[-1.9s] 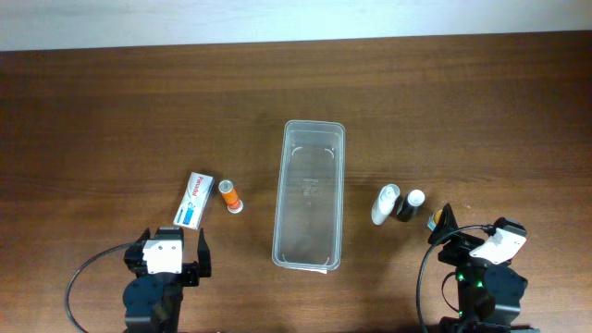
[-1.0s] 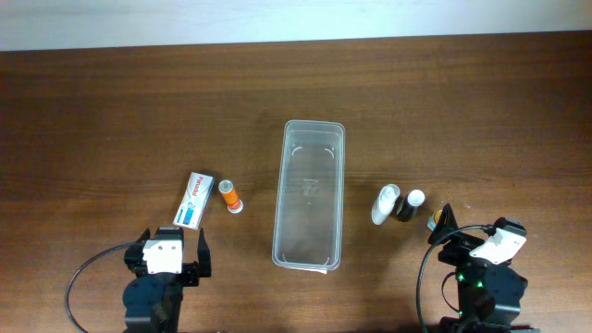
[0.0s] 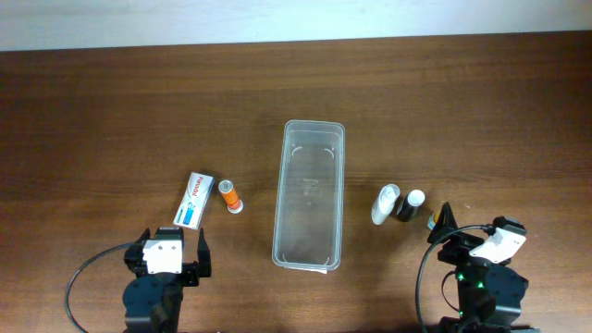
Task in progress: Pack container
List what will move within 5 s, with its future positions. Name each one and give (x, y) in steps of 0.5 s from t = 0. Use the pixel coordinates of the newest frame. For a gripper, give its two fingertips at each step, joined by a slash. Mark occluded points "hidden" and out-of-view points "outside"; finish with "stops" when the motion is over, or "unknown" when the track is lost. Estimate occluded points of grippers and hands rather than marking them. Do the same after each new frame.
white bottle: (385, 203) (385, 203) (385, 203) (385, 203) (385, 203) (385, 204) (372, 177) (339, 159) (306, 148) (299, 146) (294, 144)
robot's right gripper: (447, 205)/(489, 219) (451, 199)/(498, 211) (430, 169)/(476, 179) (368, 185)/(410, 187) (375, 190)/(400, 192) (382, 196)/(393, 197) (386, 180)/(392, 181) (339, 152)/(345, 151) (301, 146)/(307, 145) (293, 147)/(300, 147) (292, 146)/(320, 144)

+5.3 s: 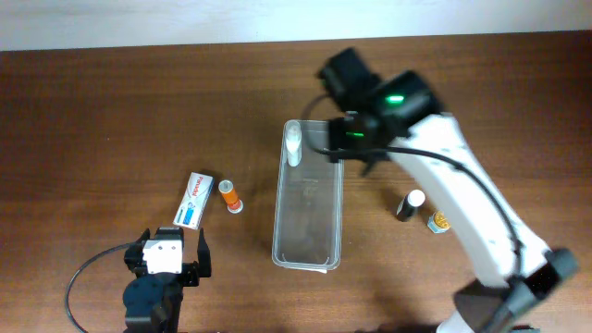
dark bottle with white cap: (410, 205) (410, 205) (410, 205) (408, 206) (404, 205) (391, 198) (358, 185) (325, 173) (311, 172) stops
robot's right gripper: (340, 149)/(380, 148) (384, 177)/(421, 179) (390, 197)/(420, 201) (394, 198)/(415, 200) (401, 199)/(409, 200) (389, 171)/(395, 171) (329, 162)/(335, 162) (310, 153)/(316, 153) (304, 157)/(327, 154) (373, 134)/(415, 135) (437, 185)/(475, 199)

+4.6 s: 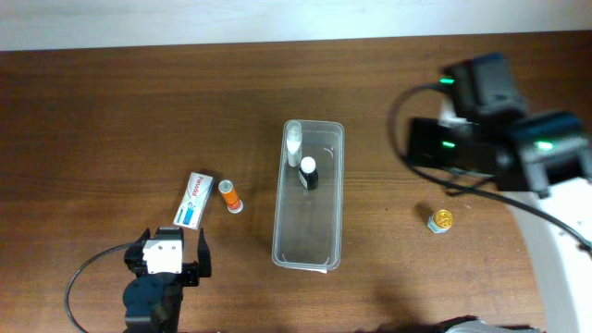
small jar with gold lid: (440, 221) (440, 221) (440, 221) (440, 221) (440, 221) (440, 225) (425, 209) (380, 182) (325, 198) (305, 199) (303, 203)
robot's right gripper: (407, 143)/(451, 149) (432, 196)/(468, 210) (428, 209)/(459, 226) (429, 216)/(449, 228) (431, 214)/(448, 224) (432, 216)/(445, 224) (434, 206)/(448, 213) (347, 177)/(362, 176) (308, 199)/(322, 197) (287, 191)/(300, 188) (288, 200)/(305, 196)

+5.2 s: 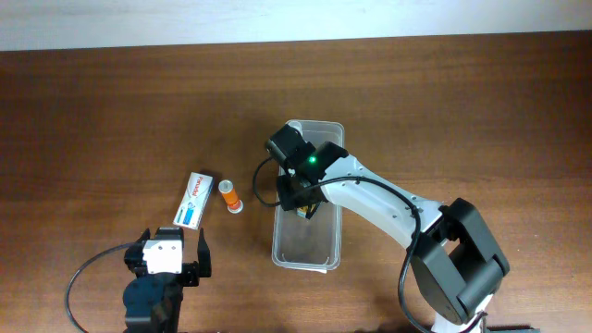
robot's left gripper: (151, 232)/(200, 231) (151, 232)/(200, 231) (151, 232)/(200, 231) (151, 232)/(200, 231) (150, 227)/(200, 226) (140, 203)/(196, 205) (167, 136)/(216, 139) (200, 165)/(232, 163) (212, 176)/(243, 179) (218, 188)/(238, 189) (222, 191)/(231, 191)
robot's right gripper: (286, 199)/(305, 195) (292, 193)/(313, 187) (277, 201)/(302, 189) (321, 150)/(367, 145) (438, 129)/(487, 152) (438, 134)/(486, 157) stops

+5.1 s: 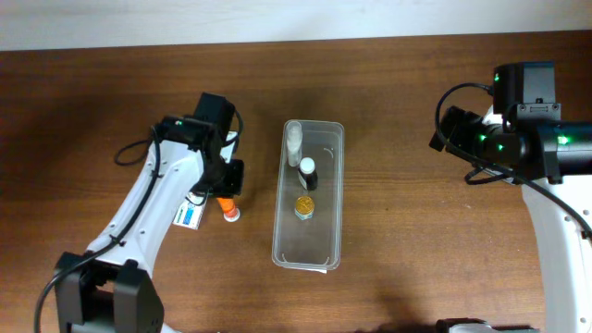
orange tube: (227, 204) (230, 172) hidden hidden hidden hidden (325, 140) stops
white Panadol box: (193, 201) (193, 201) hidden (193, 201) (193, 201) (193, 201) (193, 201) (193, 201) (193, 201) (201, 191) (210, 178)
robot's left gripper: (220, 193)/(230, 193) (251, 137)/(263, 140) (309, 119)/(320, 125) (319, 130)/(328, 136) (322, 133)/(330, 139) (317, 135)/(334, 146) (316, 121)/(340, 137) (267, 120)/(300, 135) (174, 152)/(207, 153) (182, 187)/(212, 190) (195, 198)/(209, 200)

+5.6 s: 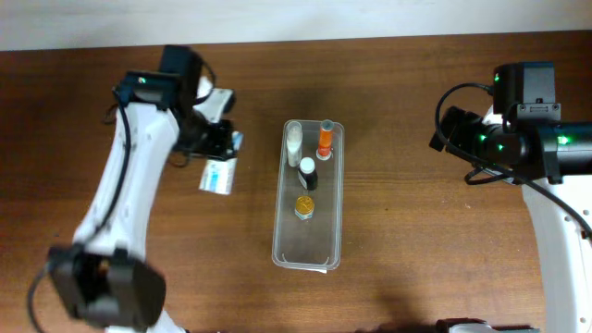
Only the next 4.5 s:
white Panadol box: (221, 163) (292, 194) (316, 221) (318, 228) (323, 233) stops
robot's left gripper: (223, 153)/(239, 155) (303, 189)/(320, 194) (315, 208)/(331, 213) (307, 212)/(328, 215) (302, 203)/(330, 207) (128, 173)/(186, 157) (81, 196)/(138, 170) stops
robot's right gripper: (438, 134)/(486, 157) (438, 134)/(486, 157) (438, 134)/(486, 157) (438, 134)/(486, 157) (438, 134)/(486, 157) (438, 134)/(486, 157) (438, 134)/(486, 157) (442, 141)/(492, 160) (470, 138)/(530, 152) (449, 210)/(506, 212)

